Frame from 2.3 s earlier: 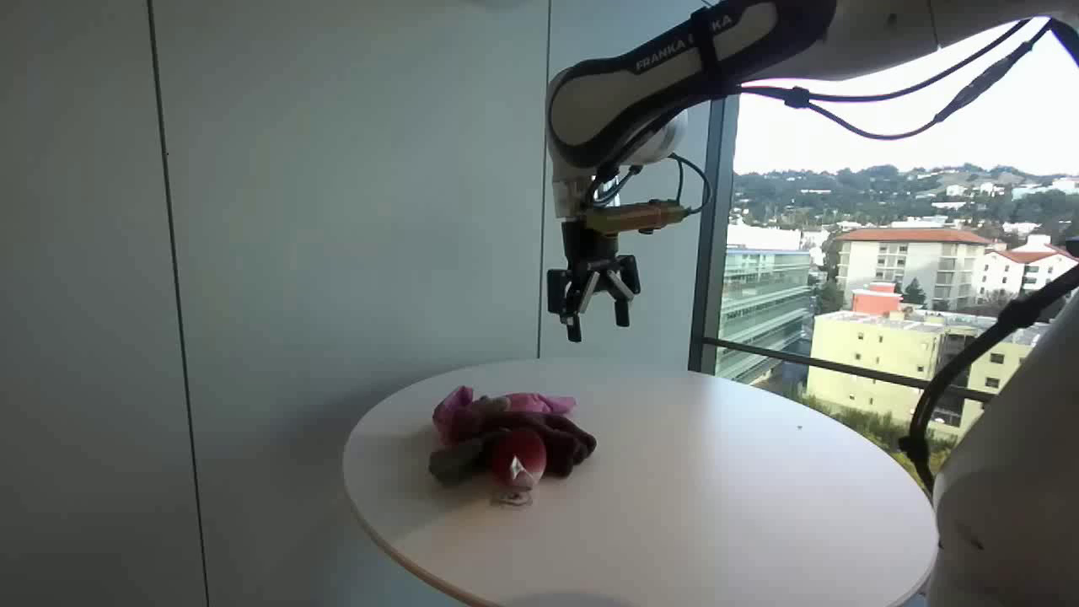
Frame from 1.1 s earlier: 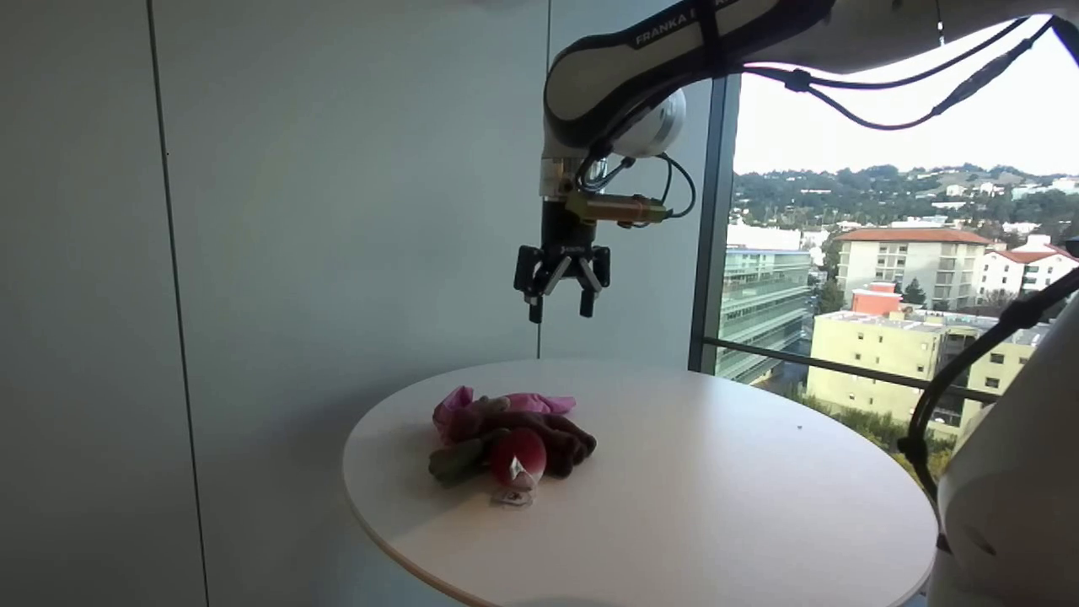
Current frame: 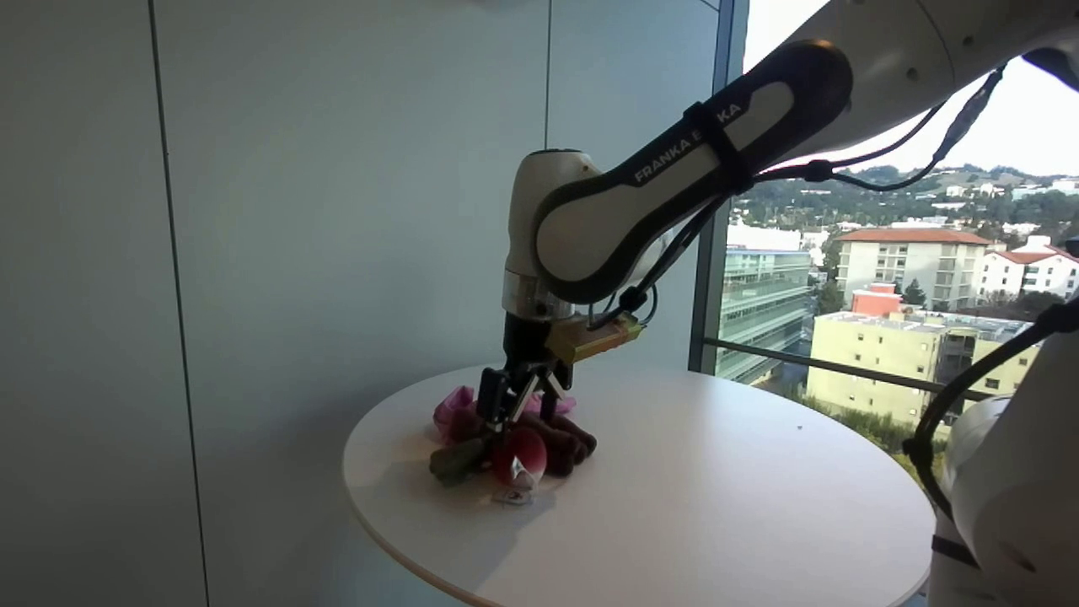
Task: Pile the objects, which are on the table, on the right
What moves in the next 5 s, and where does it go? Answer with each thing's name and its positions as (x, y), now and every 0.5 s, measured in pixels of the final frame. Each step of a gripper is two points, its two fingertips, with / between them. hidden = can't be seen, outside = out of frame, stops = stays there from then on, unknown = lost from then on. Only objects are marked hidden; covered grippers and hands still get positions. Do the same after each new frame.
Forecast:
red plush radish with green leaves: (499, 459) (504, 458) (509, 455) (518, 413) (555, 303) (615, 345) (654, 359) (683, 358) (690, 359) (686, 394) (685, 410)
brown plush animal: (531, 435) (533, 435) (534, 435) (534, 418) (531, 413) (525, 427) stops
gripper: (544, 419)/(500, 443) (527, 433)/(482, 457) (529, 443)/(510, 457) (527, 400)/(519, 405) (566, 300)/(559, 303) (624, 335)/(618, 339) (688, 360)/(681, 364) (700, 353)/(692, 356) (705, 350)/(696, 354) (704, 341)/(675, 355) (658, 327)/(617, 337)

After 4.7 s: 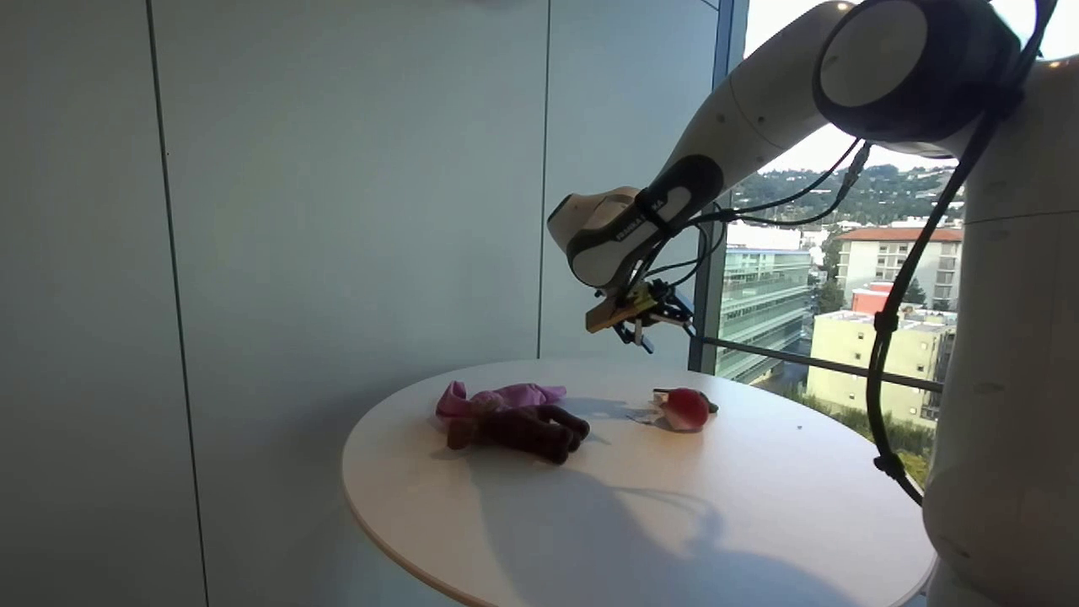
brown plush animal: (523, 432) (523, 432) (523, 432) (523, 432) (523, 432) (530, 410) (541, 374) (553, 337) (606, 297) (667, 318) (692, 353)
gripper: (691, 333)/(653, 348) (626, 318)/(583, 324) (558, 341)/(507, 338) (535, 394)/(479, 393) (543, 415)/(493, 428) (541, 427)/(503, 437) (526, 436)/(517, 437) (535, 370)/(530, 371) (604, 292)/(599, 293) (664, 317)/(660, 319) (695, 348)/(685, 353)

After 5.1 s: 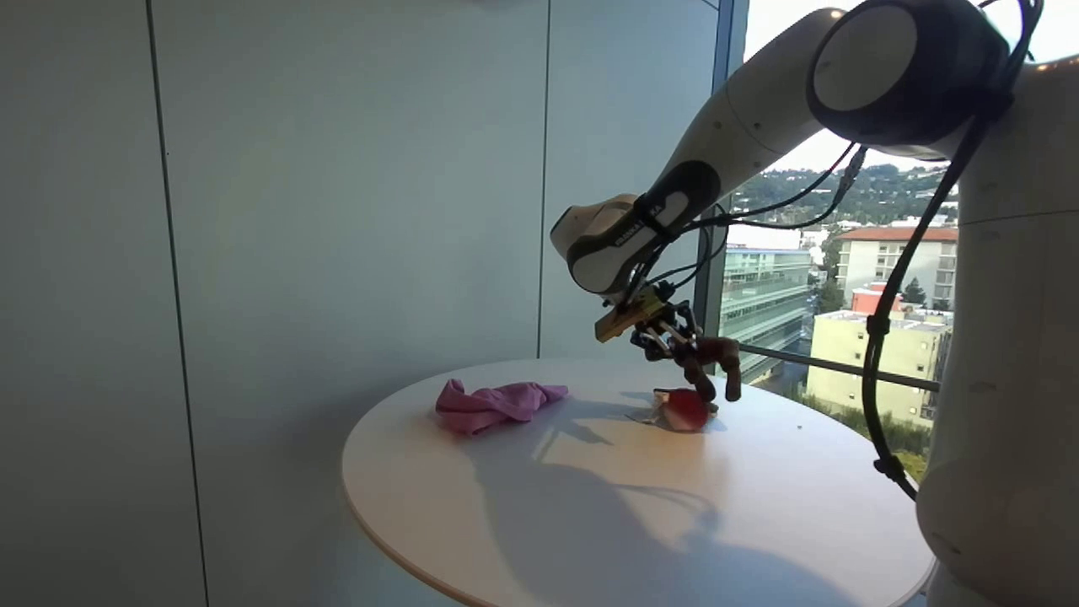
brown plush animal: (695, 357) (711, 393) stops
pink cloth: (496, 406) (496, 406) (496, 406) (496, 406) (496, 406) (495, 407) (491, 409) (496, 401) (519, 351) (595, 307) (669, 317)
gripper: (697, 350)/(684, 356) (663, 330)/(628, 342) (600, 302)/(556, 303) (529, 345)/(477, 342) (516, 385)/(465, 390) (503, 386)/(457, 393) (476, 418)/(453, 420) (476, 402)/(472, 403) (523, 314)/(519, 315) (601, 257)/(598, 258) (673, 264)/(670, 265)

